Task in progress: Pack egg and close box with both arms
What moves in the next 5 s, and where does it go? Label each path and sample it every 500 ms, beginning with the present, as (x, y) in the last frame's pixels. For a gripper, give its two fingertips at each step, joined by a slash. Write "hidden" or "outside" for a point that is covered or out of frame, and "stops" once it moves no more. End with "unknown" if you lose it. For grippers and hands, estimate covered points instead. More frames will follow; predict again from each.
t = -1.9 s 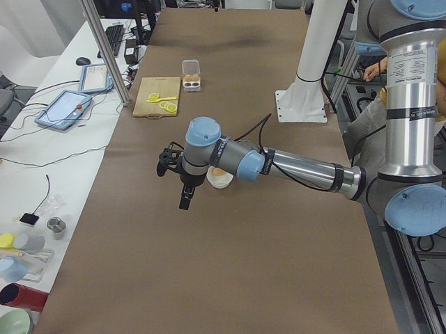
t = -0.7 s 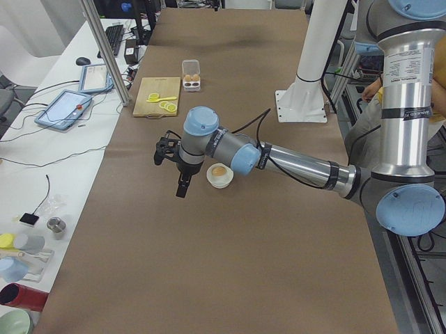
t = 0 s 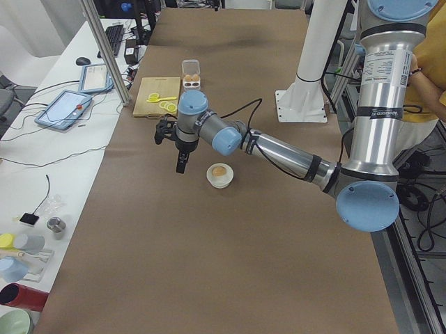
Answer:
robot's left gripper: (180, 173)/(185, 154) (185, 166)/(189, 149) (198, 172)/(202, 155) (211, 178)/(214, 161) (218, 177)/(221, 162) (219, 177)/(222, 163) (219, 180)/(222, 167) stops

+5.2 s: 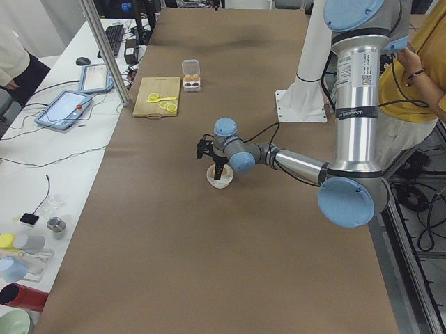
brown egg: (219, 171) (218, 172) (218, 172) (218, 173) (217, 173) (217, 172) (217, 172) (217, 170) (215, 160) (210, 147) (197, 119)
robot's left gripper: (217, 179)/(220, 166) (220, 180)/(222, 167) (220, 181)/(223, 167) (219, 182)/(222, 169) (218, 183)/(221, 170) (217, 181)/(219, 169) (216, 180)/(218, 170) (217, 178)/(218, 170) (218, 169)/(220, 161) (208, 153)/(210, 145) (194, 123)/(197, 116)

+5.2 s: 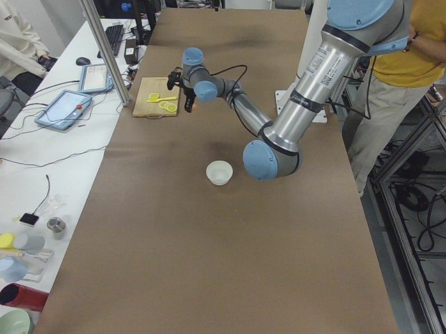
brown egg: (190, 106) (188, 93) (188, 81) (188, 76) stops
robot's left gripper: (189, 113)/(192, 106) (188, 93)/(191, 86) (187, 82)/(190, 76) (186, 82)/(190, 77) (189, 85)/(194, 81) (189, 78)/(195, 75) (189, 78)/(195, 76) (193, 82)/(199, 80) (192, 79)/(198, 77) (188, 78)/(194, 77) (185, 78)/(191, 77)

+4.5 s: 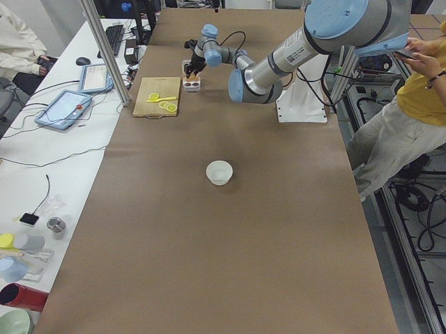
robot's left gripper: (187, 78)/(193, 77) (185, 78)/(191, 77) (185, 77)/(191, 76) (184, 77)/(192, 75) (184, 76)/(194, 74) (180, 75)/(192, 72) (180, 90)/(193, 83) (182, 112)/(193, 101) (180, 149)/(188, 133) (175, 180)/(183, 161) (176, 202)/(183, 180)

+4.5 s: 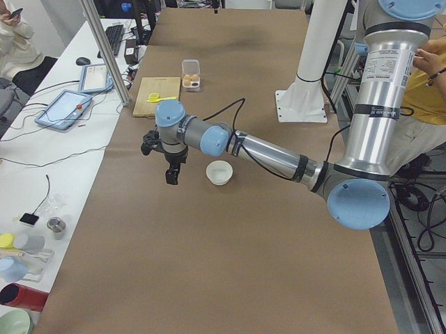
robot's left gripper: (175, 182)/(183, 163) (176, 203)/(182, 181) (181, 226)/(188, 203) (183, 232)/(188, 209) (183, 233)/(186, 209) (183, 238)/(185, 214) stops
robot's right gripper: (216, 14)/(214, 8) (215, 14)/(213, 8) (215, 14)/(213, 8) (216, 15)/(213, 9) (216, 15)/(213, 9) (216, 15)/(214, 9) (213, 20)/(210, 14) (202, 31)/(201, 27) (194, 40)/(194, 40) (189, 48)/(189, 48) (189, 57)/(189, 57)

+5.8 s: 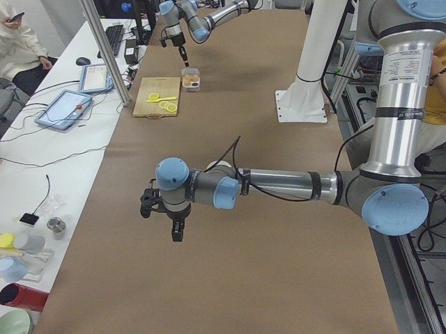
robot's right gripper: (188, 67)/(188, 67) (184, 67)/(184, 67) (180, 58)/(180, 57) (180, 43)/(180, 39) (187, 30)/(187, 25) (196, 18)/(197, 12) (205, 12)/(205, 6) (211, 10)/(210, 3) (213, 7)/(213, 1) (213, 6)/(213, 0) (217, 6)/outside

